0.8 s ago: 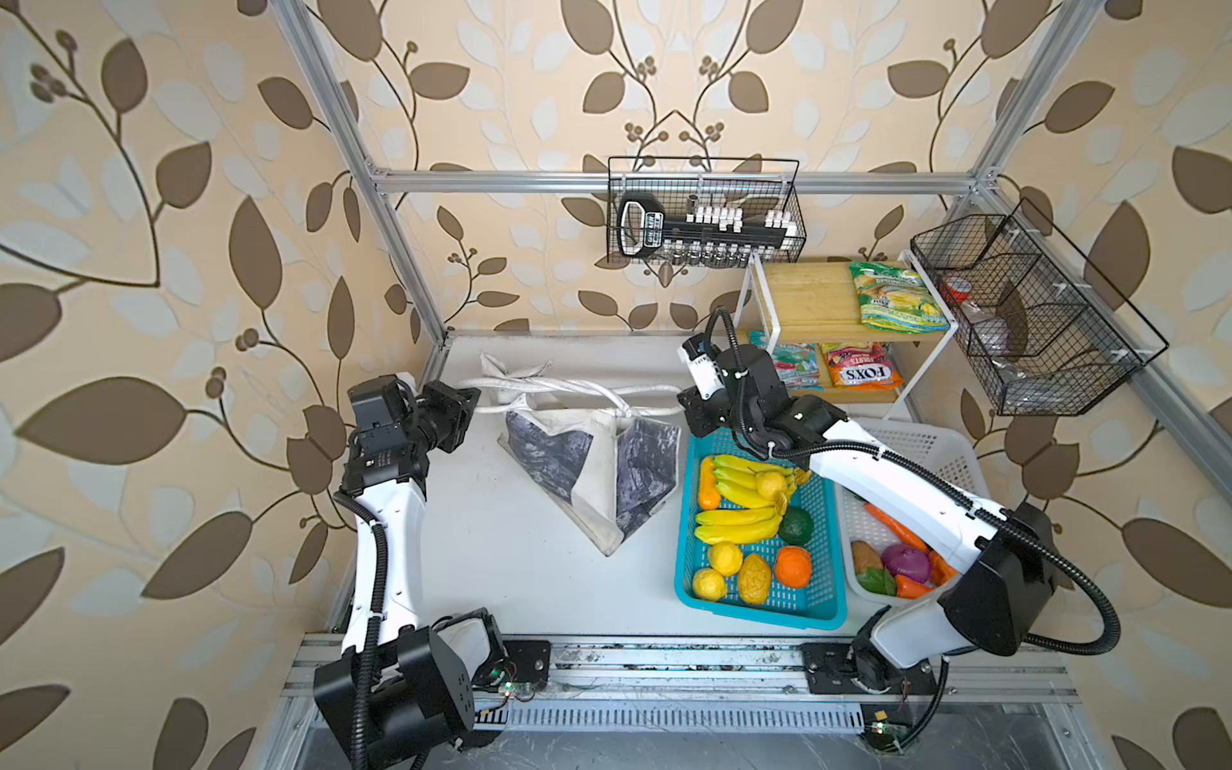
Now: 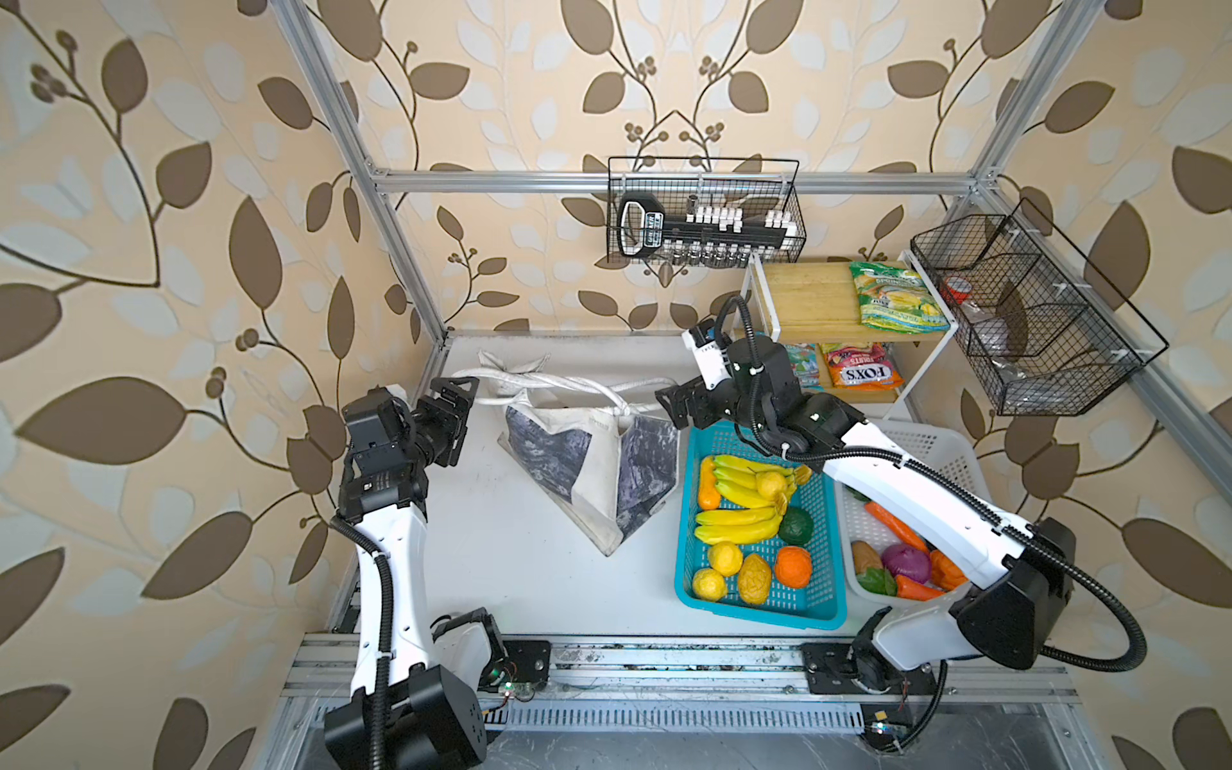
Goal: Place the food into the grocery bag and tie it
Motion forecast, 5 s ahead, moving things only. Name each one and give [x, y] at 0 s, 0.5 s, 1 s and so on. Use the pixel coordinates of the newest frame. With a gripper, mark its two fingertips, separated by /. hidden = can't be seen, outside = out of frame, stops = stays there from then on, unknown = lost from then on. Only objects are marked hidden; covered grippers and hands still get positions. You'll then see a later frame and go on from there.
left gripper: [479, 379]/[458, 381] [458, 383]/[420, 398] [490, 435]/[459, 447] [501, 457]/[478, 467] [509, 454]/[493, 462] [516, 452]/[506, 459] [521, 453]/[511, 459] [526, 449]/[516, 452] [533, 449]/[525, 452] stops
right gripper: [656, 393]/[672, 389] [739, 397]/[753, 408] [805, 423]/[812, 434] [828, 445]/[835, 452] [827, 454]/[835, 457] [828, 451]/[835, 456] [826, 446]/[833, 452] [818, 441]/[824, 449] [812, 438]/[819, 446] stops

